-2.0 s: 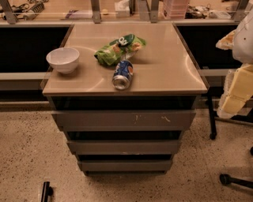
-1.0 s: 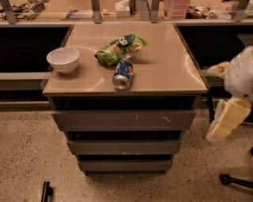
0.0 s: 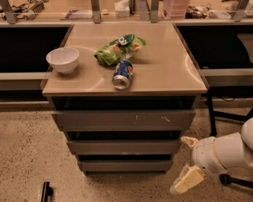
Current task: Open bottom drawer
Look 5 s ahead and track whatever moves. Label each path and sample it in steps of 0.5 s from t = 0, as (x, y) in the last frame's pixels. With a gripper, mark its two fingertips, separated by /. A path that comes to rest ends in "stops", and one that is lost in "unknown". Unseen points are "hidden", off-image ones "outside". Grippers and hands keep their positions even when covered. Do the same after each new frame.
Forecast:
white robot gripper with yellow fingers: (182, 138)/(173, 191) (184, 145)/(170, 195) (187, 152)/(166, 192) (189, 155)/(163, 186) (188, 153)/(162, 184) (184, 154)/(160, 180) (176, 157)/(156, 176) (169, 160)/(160, 169) (164, 163)/(164, 165) stops

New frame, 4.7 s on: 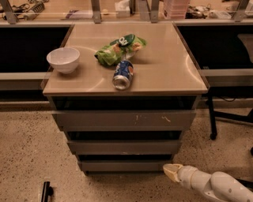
white robot gripper with yellow fingers: (164, 166)/(164, 168) (164, 164)/(163, 166) (163, 163)/(162, 165) (162, 162)/(161, 164) (161, 160)/(160, 162) (159, 158)/(158, 160) stops

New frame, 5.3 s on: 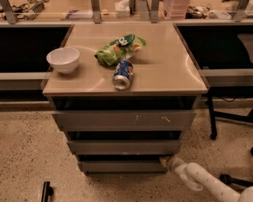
gray drawer: (125, 166) (125, 167) (125, 169) (125, 170) (125, 170) (125, 170) (125, 172) (125, 173) (125, 175) (125, 178) (125, 182)
white robot gripper with yellow fingers: (161, 157)/(160, 159) (162, 160)/(161, 162) (164, 162)/(163, 164) (164, 164)/(163, 166) (164, 164)/(163, 166) (164, 166)/(163, 168) (164, 169)/(163, 170) (164, 171)/(163, 173) (162, 177)/(161, 179) (161, 182)/(160, 185) (159, 191)/(158, 193)

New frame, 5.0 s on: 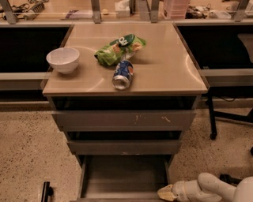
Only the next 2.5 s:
white robot gripper with yellow fingers: (159, 191)/(158, 193) (162, 188)/(161, 190) (166, 176)/(165, 179) (168, 175)/(163, 181) (171, 173)/(161, 183) (172, 172)/(160, 184)

